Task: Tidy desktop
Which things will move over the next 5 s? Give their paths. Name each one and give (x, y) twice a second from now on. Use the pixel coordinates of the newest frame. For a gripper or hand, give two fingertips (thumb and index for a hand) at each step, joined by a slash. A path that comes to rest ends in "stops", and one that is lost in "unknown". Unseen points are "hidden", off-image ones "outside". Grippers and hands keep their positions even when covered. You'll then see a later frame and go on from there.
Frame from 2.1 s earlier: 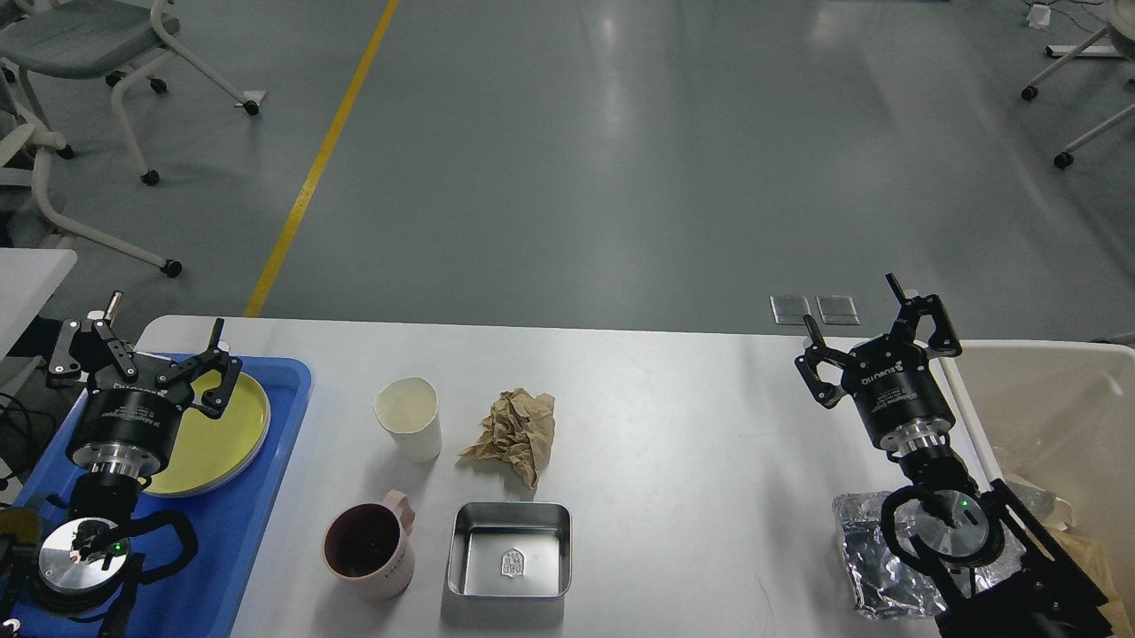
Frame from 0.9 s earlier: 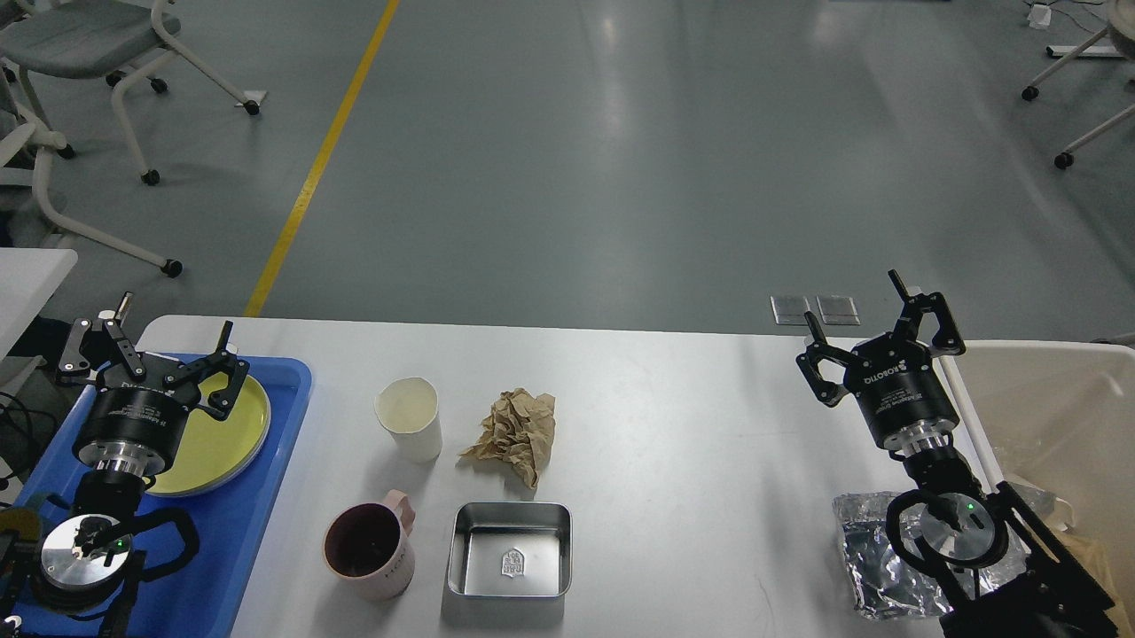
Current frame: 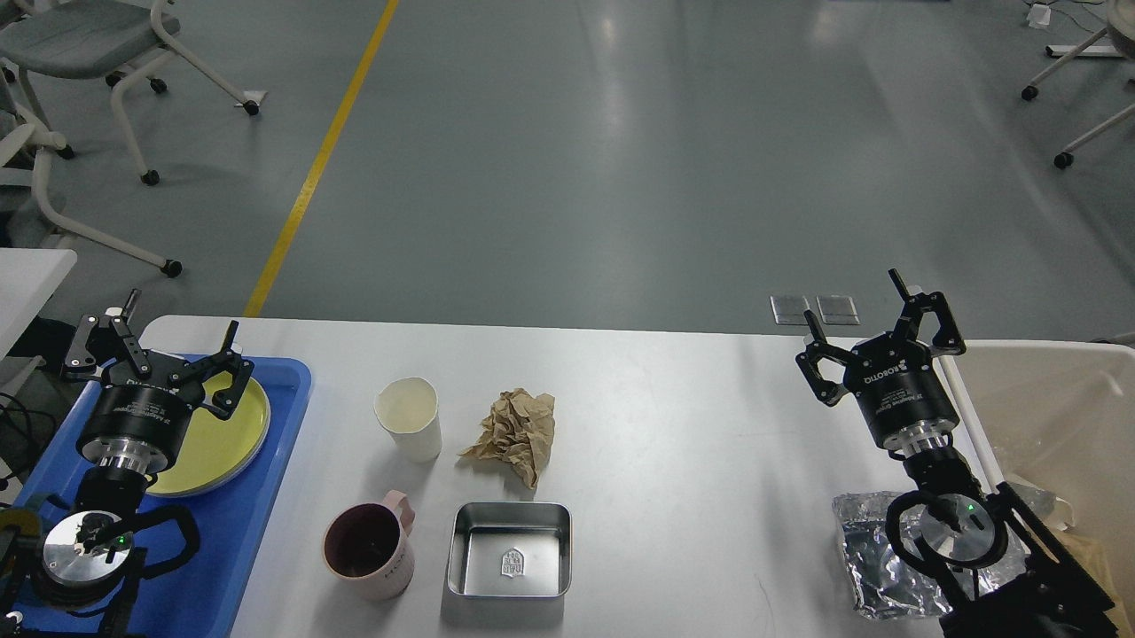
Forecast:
robot's left gripper: (146, 294)/(233, 323) (183, 289)/(256, 334) (195, 260)/(232, 330) (155, 290)/(150, 367) (127, 260)/(103, 334) (127, 285)/(87, 349) (241, 355)/(203, 403) (269, 479)/(220, 516) (328, 513)/(280, 544) (345, 519)/(294, 550) (383, 517)/(344, 539)
robot's right gripper: (886, 262)/(810, 300) (885, 262)/(809, 300) (880, 257)/(804, 297) (856, 252)/(781, 294) (859, 252)/(785, 295) (858, 252)/(784, 294) (853, 256)/(780, 299) (836, 254)/(765, 299) (834, 257)/(763, 302) (827, 261)/(754, 306) (823, 264)/(752, 309)

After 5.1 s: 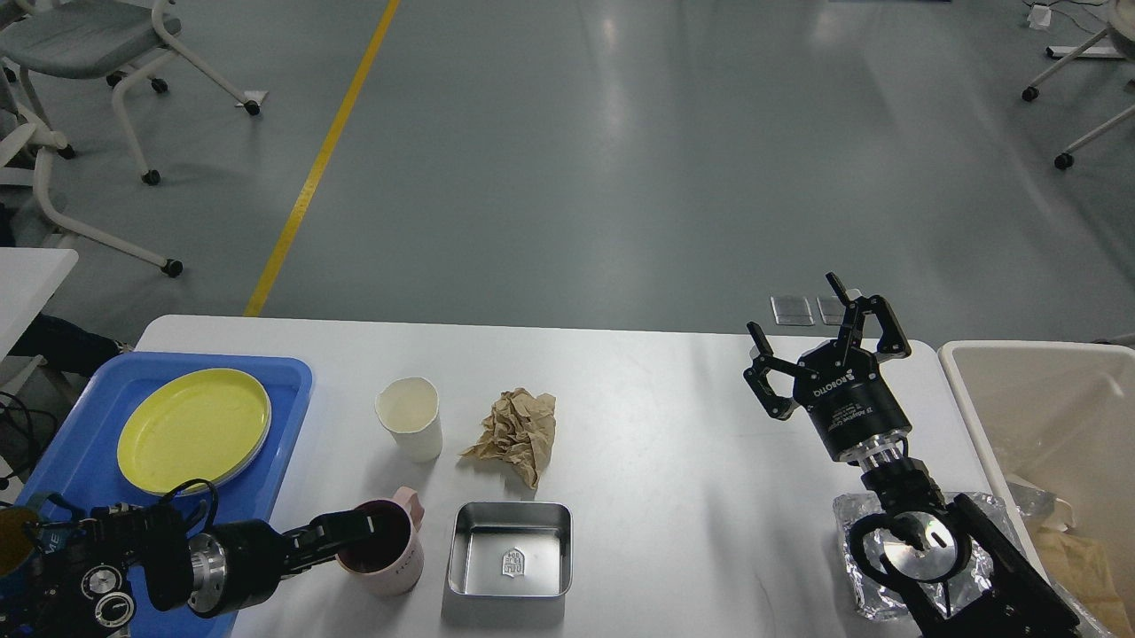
pink mug: (380, 544) (383, 543) (378, 538) (309, 505) (240, 477) (183, 465) (154, 478) (122, 510) (125, 537) (136, 548) (147, 554)
robot's left gripper: (382, 517)/(342, 538) (360, 529)/(347, 536) (332, 535)/(332, 535) (284, 495)/(284, 495) (180, 454)/(180, 454) (116, 432)/(116, 432) (84, 468)/(84, 468) (57, 502)/(57, 502) (63, 538)/(63, 538) (75, 543)/(73, 544) (110, 535)/(51, 560)

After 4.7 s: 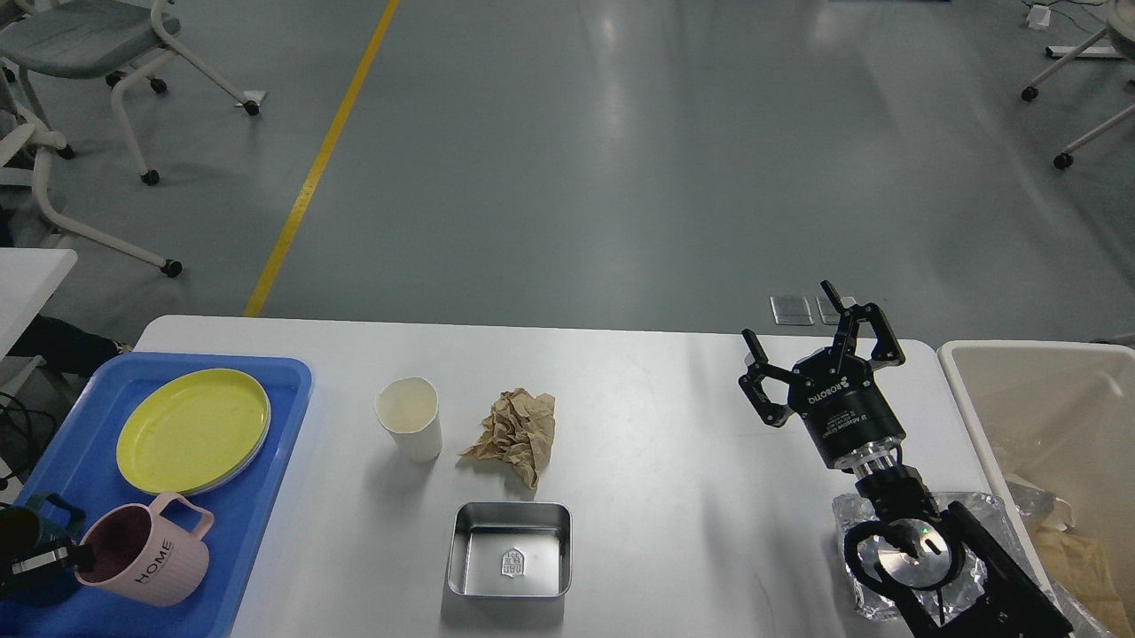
robot's left gripper: (98, 540)/(64, 554) (109, 535)/(46, 562) (75, 467)/(0, 498) (136, 341)/(77, 363) (139, 292)/(78, 309) (172, 322)/(114, 337) (279, 408)/(232, 428) (365, 447)/(324, 470) (400, 474)/(353, 500) (450, 501)/(404, 523) (479, 519)/(437, 535)

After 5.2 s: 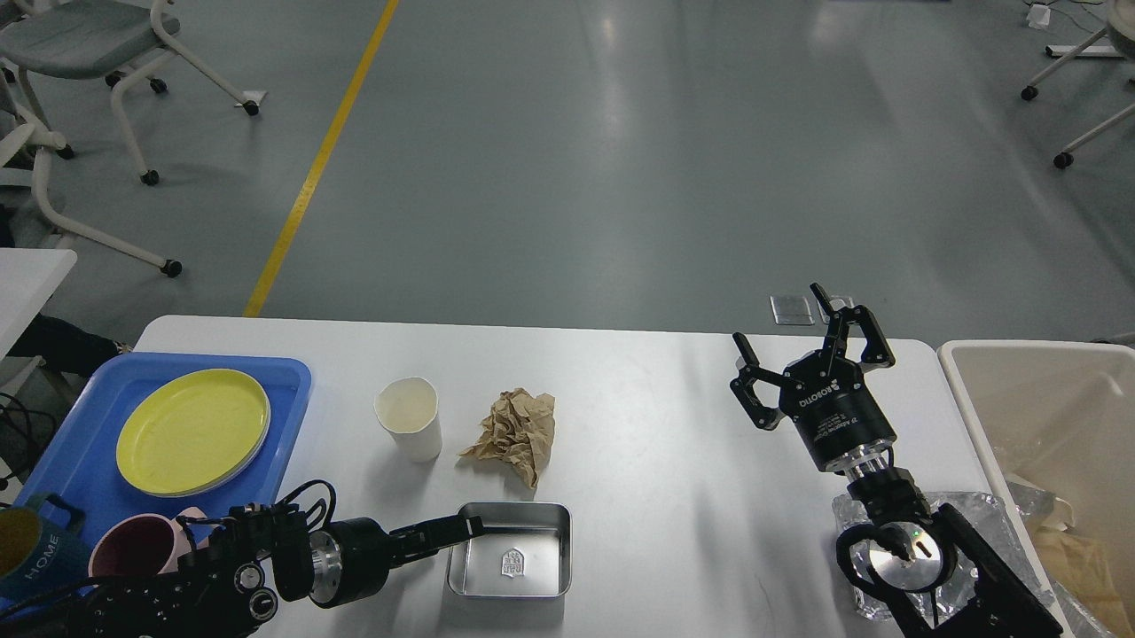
square steel container: (511, 551) (516, 549) (507, 537) (499, 512) (482, 485) (456, 456) (382, 425) (292, 408) (212, 405) (183, 415) (164, 423)
yellow plate: (193, 432) (193, 432) (193, 432) (193, 432) (193, 432) (193, 432) (191, 431) (138, 349) (46, 198) hidden hidden
human hand: outside outside (32, 245)/(59, 250) (57, 290)/(85, 300) (82, 328)/(111, 348) (102, 359)/(131, 382) (106, 361)/(138, 372) (89, 298)/(130, 309) (35, 156)/(67, 163) outside outside
robot's left gripper: (476, 519)/(445, 530) (480, 524)/(464, 529) (459, 517)/(458, 517) (465, 504)/(465, 504) (444, 459)/(443, 459) (410, 430)/(409, 430) (327, 394)/(326, 394) (230, 384)/(228, 384) (146, 384)/(144, 384) (113, 402)/(111, 403) (95, 412)/(93, 413)

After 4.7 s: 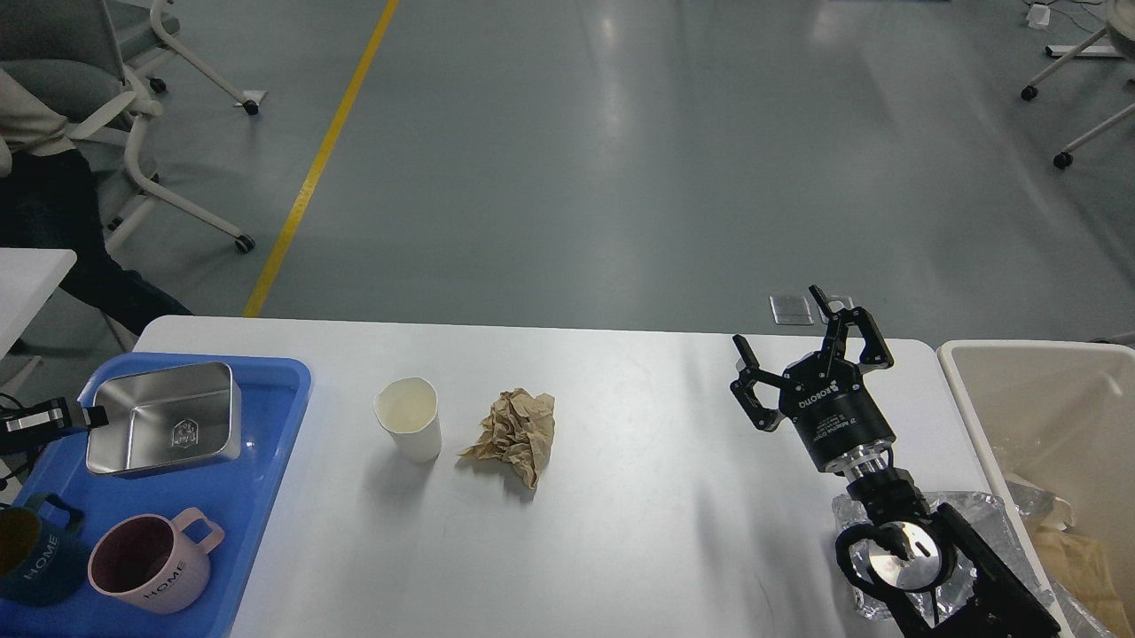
square steel container: (165, 418) (162, 427) (159, 430) (161, 440) stops
human hand: outside outside outside (0, 216)/(5, 227) outside outside outside outside (9, 156)/(28, 167) (3, 152)/(18, 162) (17, 146)/(34, 160)
robot's left gripper: (96, 408)/(93, 409) (106, 424)/(103, 425) (89, 426)/(86, 427) (104, 419)/(55, 441) (108, 308)/(54, 350) (101, 174)/(94, 241) (114, 119)/(153, 192) (123, 142)/(195, 198) (135, 172)/(212, 218) (186, 216)/(265, 243) (243, 260)/(319, 280)
robot's right gripper: (807, 277)/(738, 323) (807, 278)/(738, 323) (807, 278)/(738, 323) (807, 278)/(738, 323) (806, 276)/(737, 321) (806, 275)/(737, 320) (805, 272)/(736, 318) (807, 275)/(738, 321) (803, 273)/(735, 320) (781, 288)/(725, 342) (858, 292)/(831, 354)

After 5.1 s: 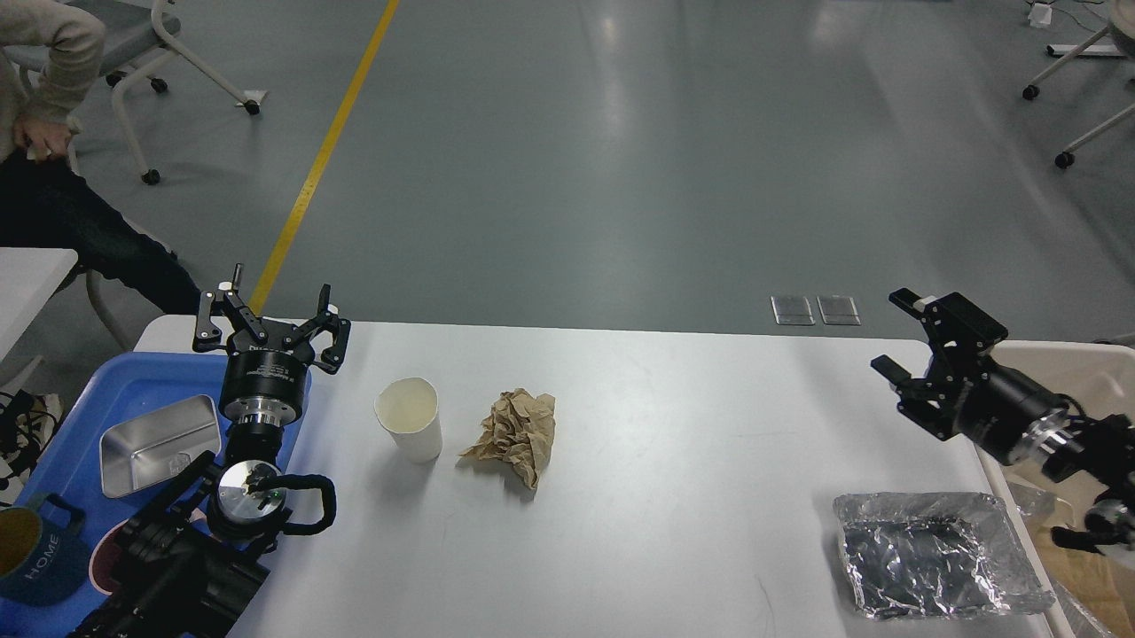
human hand: (21, 145)/(39, 159) outside outside outside outside (28, 221)/(34, 245) stops
robot's left gripper: (248, 267)/(324, 287) (244, 288)/(321, 307) (239, 298)/(316, 317) (234, 301)/(310, 320) (221, 308)/(298, 327) (207, 318)/(285, 335) (177, 322)/(260, 333) (203, 330)/(280, 347) (217, 336)/(293, 355) stops
robot's right gripper: (889, 284)/(871, 345) (1017, 253)/(1048, 301) (1063, 272)/(1129, 295) (1043, 328)/(1124, 312) (1036, 386)/(1111, 363) (1074, 475)/outside (1034, 527)/(1112, 522) (1000, 545)/(1073, 541) (962, 541)/(1032, 536) (955, 540)/(1024, 534) (972, 551)/(997, 548)

